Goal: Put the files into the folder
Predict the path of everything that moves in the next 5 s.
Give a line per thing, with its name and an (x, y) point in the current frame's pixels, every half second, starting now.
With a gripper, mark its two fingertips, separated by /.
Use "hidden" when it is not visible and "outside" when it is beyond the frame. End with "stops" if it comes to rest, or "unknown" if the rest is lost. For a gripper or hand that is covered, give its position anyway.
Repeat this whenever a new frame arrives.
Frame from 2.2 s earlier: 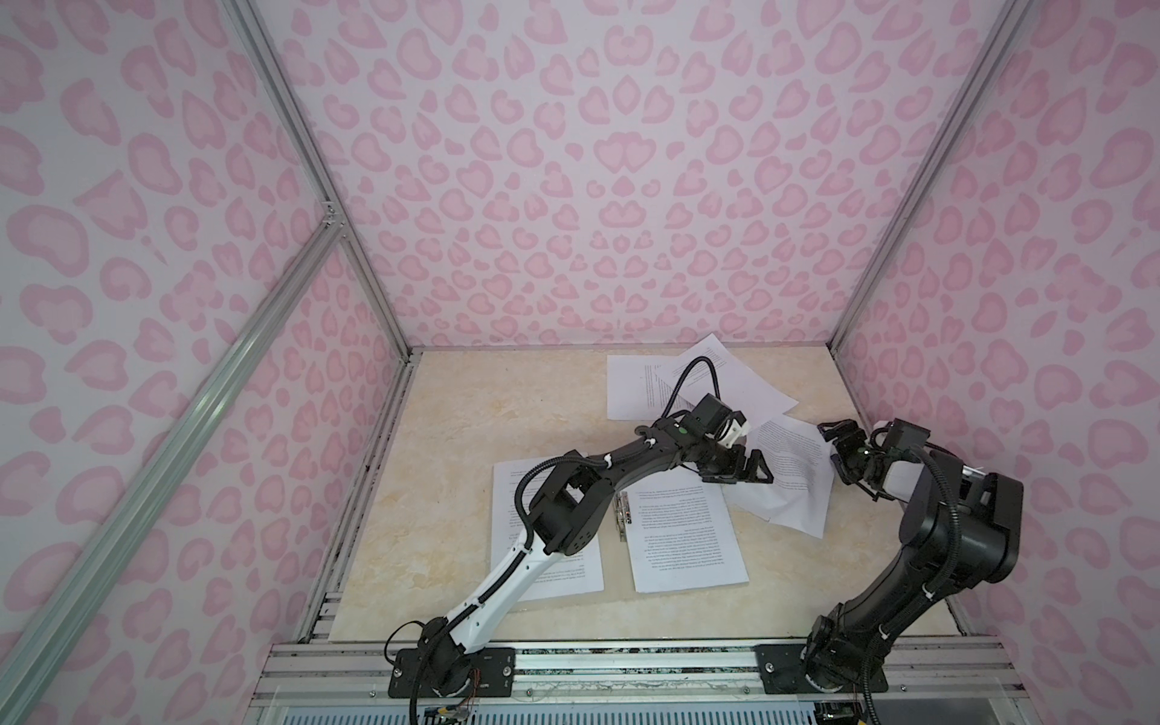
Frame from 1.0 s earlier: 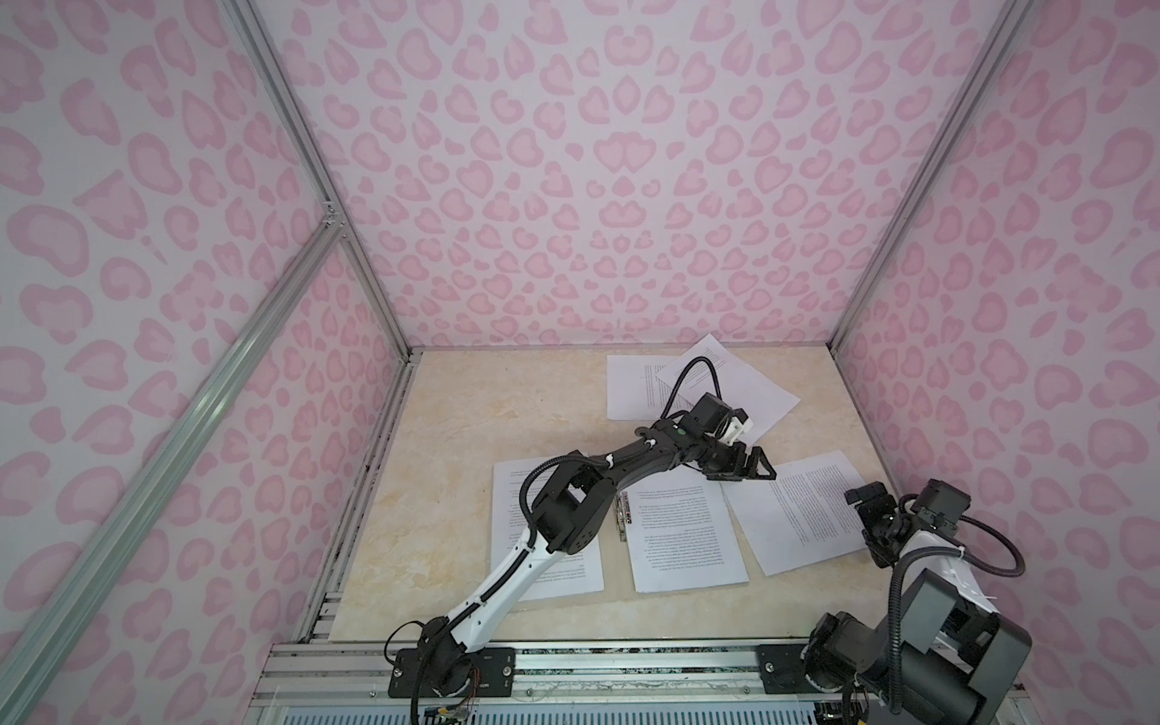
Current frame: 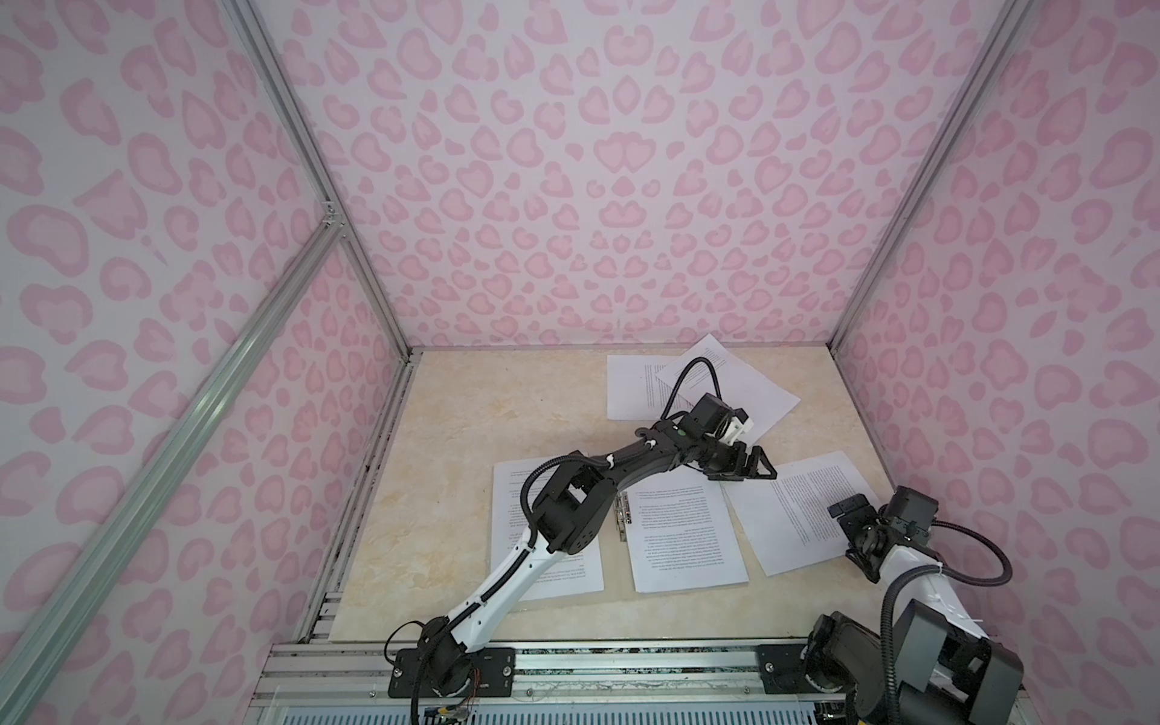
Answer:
white sheet with long printed text: (801, 511) (806, 504) (810, 497) (812, 492) (822, 477) (822, 461) (807, 451) (788, 417) (727, 395) (686, 454) (684, 500)
robot's left gripper: (742, 482)/(774, 480) (743, 482)/(775, 481) (744, 481)/(775, 479) (747, 472)/(778, 474) (740, 435)/(768, 444) (704, 429)/(731, 448) (655, 412)/(685, 425) (605, 398)/(639, 412) (503, 379)/(556, 394) (533, 453)/(577, 467) (543, 465)/(585, 480)
robot's right gripper: (835, 510)/(860, 554) (800, 489)/(819, 527) (811, 505)/(820, 526) (822, 508)/(823, 510) (832, 486)/(833, 487) (830, 468)/(831, 470) (825, 446)/(826, 447) (790, 416)/(792, 416) (733, 389)/(735, 389) (710, 449)/(711, 449) (715, 498)/(716, 498)

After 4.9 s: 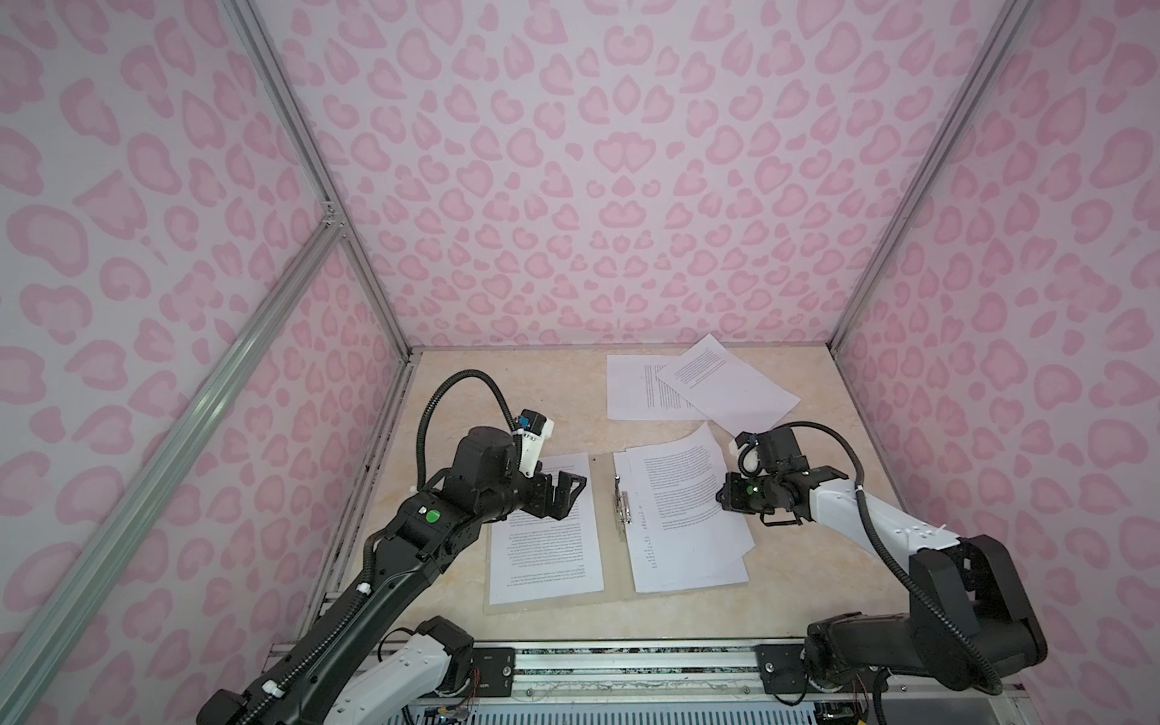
white sheet with short paragraph: (729, 388) (729, 388) (729, 388) (729, 388) (729, 388) (729, 388) (729, 388) (733, 393) (753, 430) (774, 459) (781, 461)
robot's left gripper: (543, 465)/(584, 480) (549, 469)/(589, 484) (551, 471)/(591, 485) (553, 473)/(592, 486) (553, 473)/(592, 486) (553, 473)/(592, 486) (551, 472)/(591, 485) (570, 460)/(609, 465) (666, 448)/(699, 450) (738, 471)/(767, 472) (729, 481)/(758, 479)
robot's right gripper: (716, 497)/(717, 497) (703, 508)/(704, 509) (703, 512)/(704, 513) (699, 511)/(701, 511) (696, 514)/(698, 514) (719, 482)/(755, 496) (734, 404)/(766, 416) (736, 408)/(763, 423) (759, 445)/(780, 468) (797, 442)/(827, 470) (801, 458)/(831, 486)

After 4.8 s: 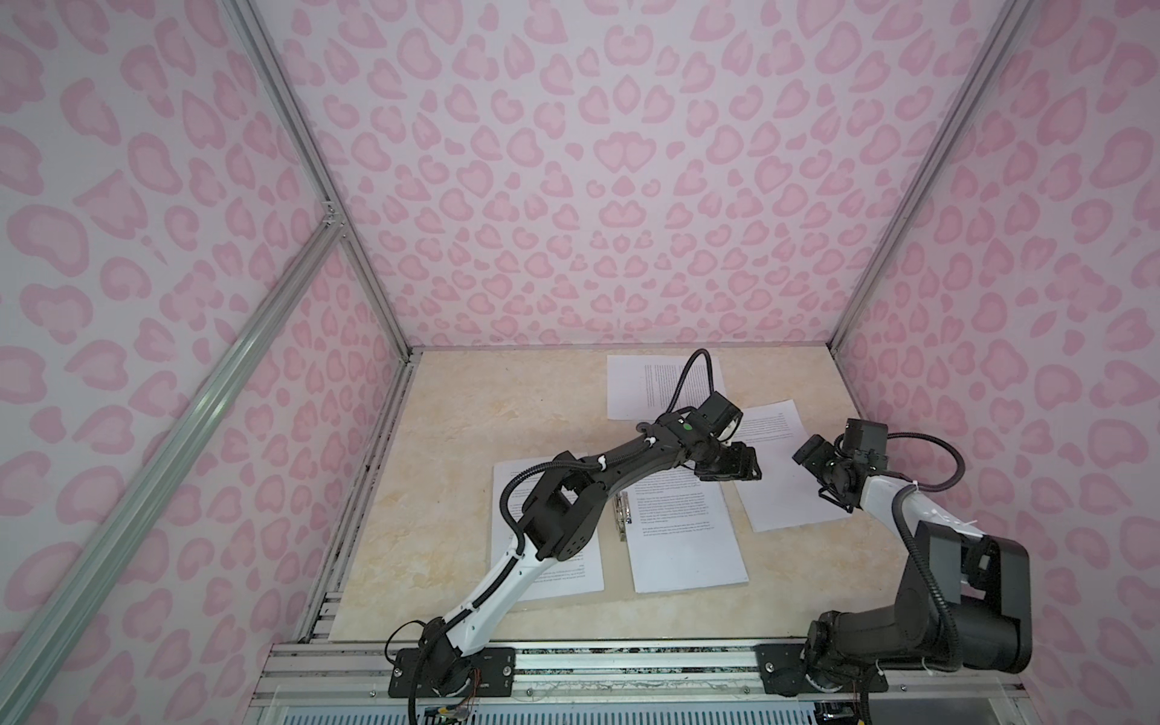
white sheet with short paragraph: (781, 464) (780, 457) (778, 450) (776, 441) (750, 448) (725, 428) (715, 388) (712, 357) (698, 324) (666, 369) (666, 370)
robot's left gripper: (733, 477)/(762, 476) (734, 478)/(763, 474) (752, 466)/(782, 457) (755, 452)/(760, 449) (717, 458)/(718, 458) (708, 421)/(708, 421) (696, 395)/(697, 395) (678, 354)/(679, 354) (652, 350)/(652, 350) (648, 355)/(648, 354) (654, 347)/(654, 346)
robot's right gripper: (800, 450)/(831, 478) (802, 456)/(830, 485) (801, 444)/(823, 472) (798, 442)/(817, 470) (784, 422)/(807, 449) (765, 411)/(789, 432) (767, 400)/(785, 418) (756, 368)/(758, 383) (767, 349)/(758, 358) (745, 346)/(734, 353) (715, 357)/(706, 374)

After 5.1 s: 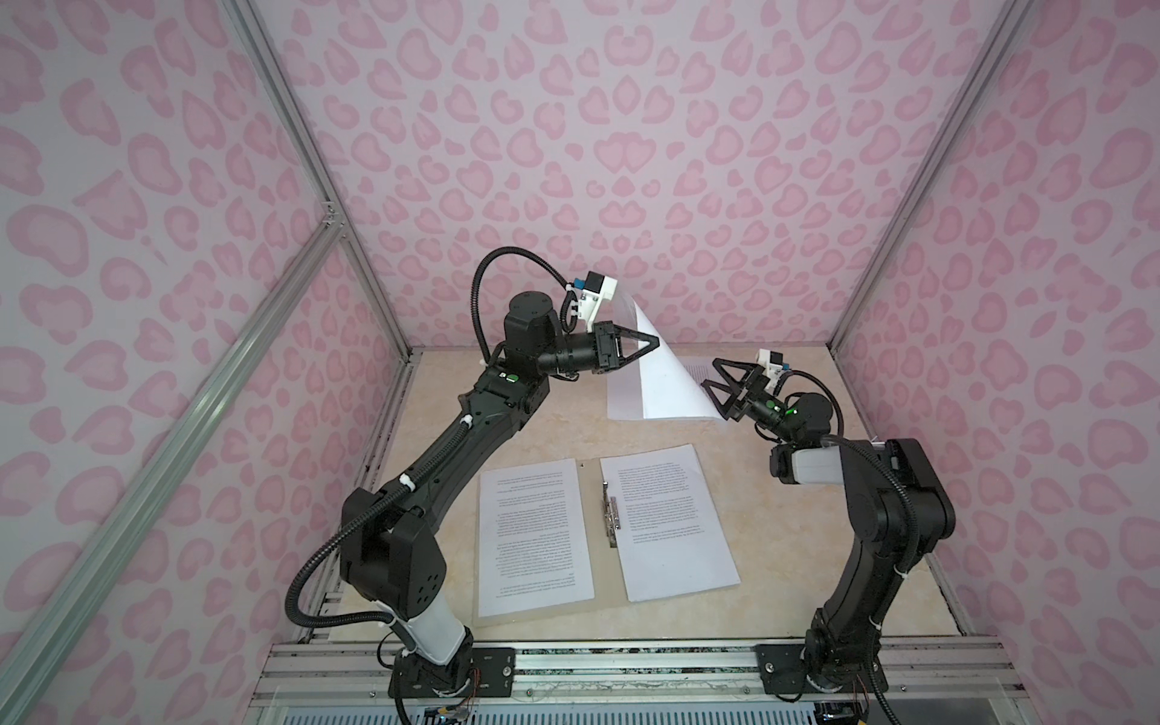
white sheet with short paragraph: (667, 368) (684, 355) (695, 361) (688, 368) (680, 374) (663, 396) (659, 452) (669, 520) (667, 520) (672, 514) (686, 485)
robot's left gripper: (657, 342)/(658, 342) (678, 329)/(678, 329) (686, 334)/(686, 333) (665, 355)/(666, 355) (651, 369)/(651, 369) (627, 387)/(632, 382) (534, 448)/(564, 428) (528, 510)/(561, 487) (528, 520)/(561, 496) (529, 521)/(561, 496) (530, 490)/(565, 471)
robot's right gripper: (716, 360)/(705, 380) (723, 346)/(706, 367) (724, 345)/(707, 366) (721, 354)/(711, 366) (712, 361)/(706, 370) (694, 370)/(693, 371) (685, 421)/(686, 422) (692, 498)/(693, 499) (692, 497)/(693, 498) (686, 498)/(690, 500) (695, 445)/(728, 456)

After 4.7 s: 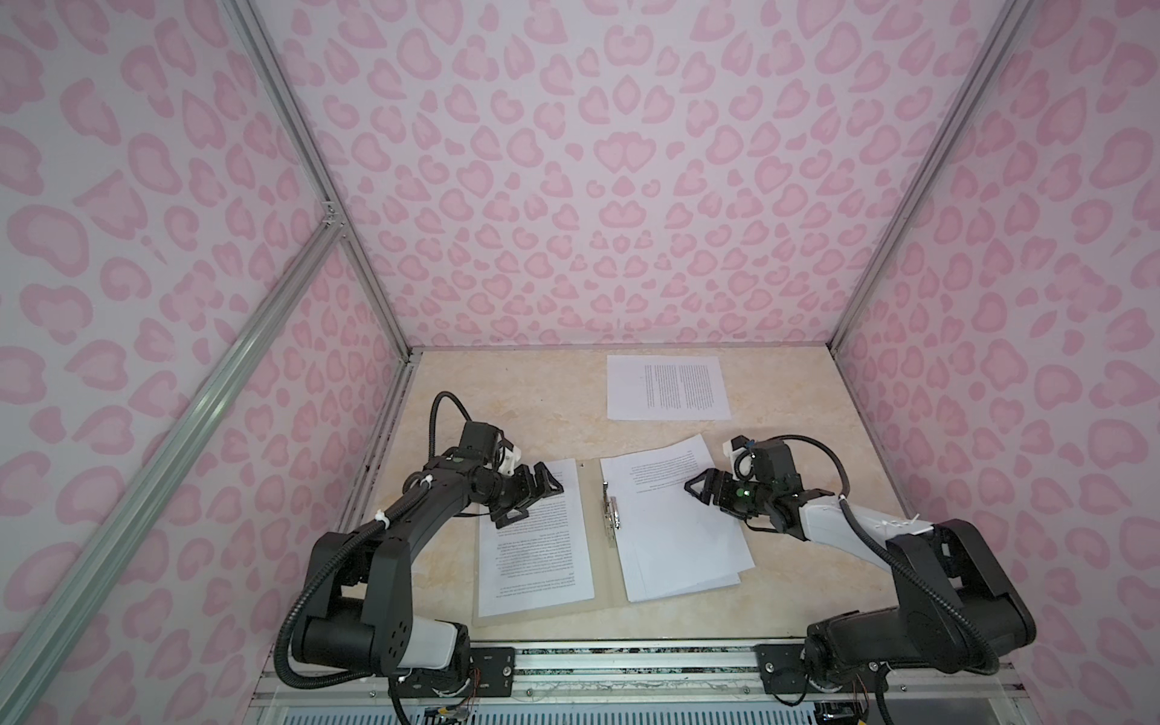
white sheet with short paragraph: (674, 511) (693, 467) (674, 487) (676, 501) (670, 511) (667, 518) stops
robot's left gripper: (530, 512)/(562, 489) (537, 477)/(572, 460) (533, 481)/(569, 464) (533, 485)/(570, 468) (533, 488)/(570, 472) (534, 488)/(571, 472) (535, 487)/(571, 471) (532, 477)/(570, 462) (586, 398)/(620, 387) (617, 401)/(648, 396) (620, 415)/(651, 409)
robot's right gripper: (686, 485)/(709, 495) (688, 414)/(717, 423) (688, 442)/(703, 450) (699, 473)/(705, 476) (696, 483)/(697, 484) (691, 492)/(692, 492) (684, 495)/(706, 501) (702, 464)/(742, 475) (700, 414)/(733, 427) (701, 412)/(731, 429) (710, 399)/(738, 420)

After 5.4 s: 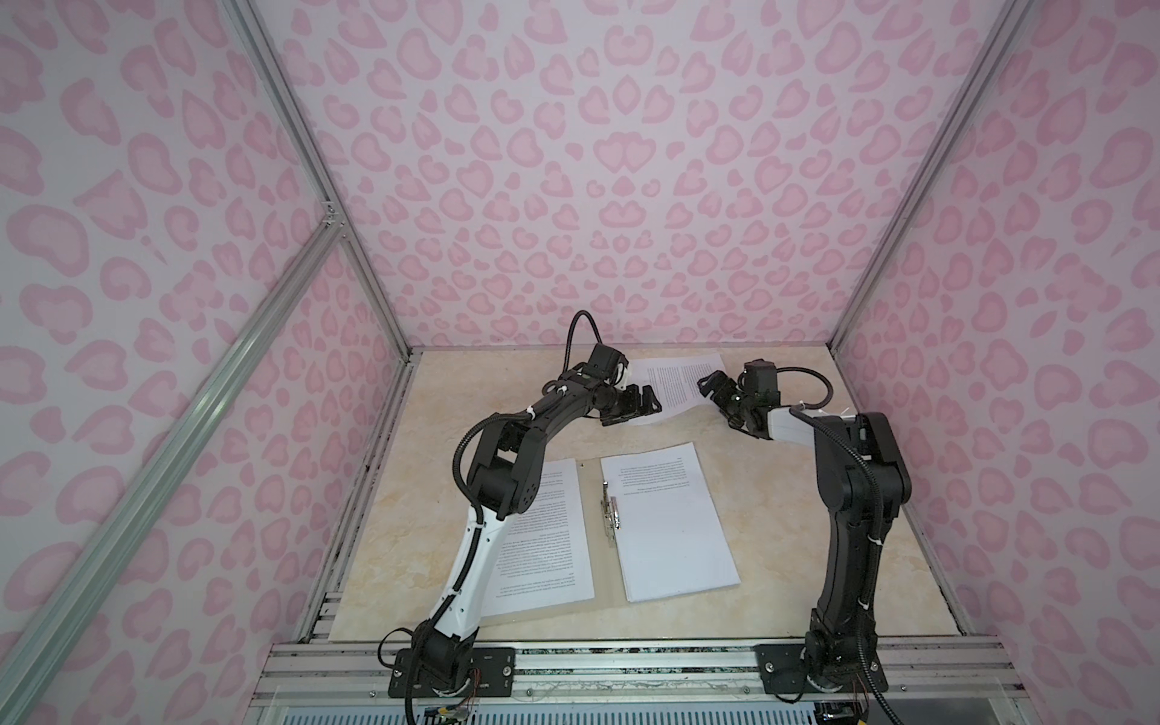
white sheet with printed text: (669, 388) (669, 386) (669, 386) (669, 368) (669, 370) (672, 395) (682, 438) (691, 485) (682, 507) (670, 515) (667, 518)
robot's left gripper: (629, 421)/(661, 412) (632, 422)/(663, 409) (633, 421)/(664, 407) (616, 377)/(648, 373) (567, 425)/(602, 422) (525, 387)/(566, 385) (525, 443)/(565, 442) (535, 449)/(575, 456) stops
robot's right gripper: (698, 384)/(721, 407) (678, 380)/(693, 406) (676, 398)/(676, 400) (676, 372)/(676, 373) (673, 356)/(674, 357) (671, 395)/(672, 396) (690, 437)/(690, 437) (721, 492)/(722, 492) (704, 488)/(705, 488) (692, 497)/(692, 497) (689, 503)/(690, 503)

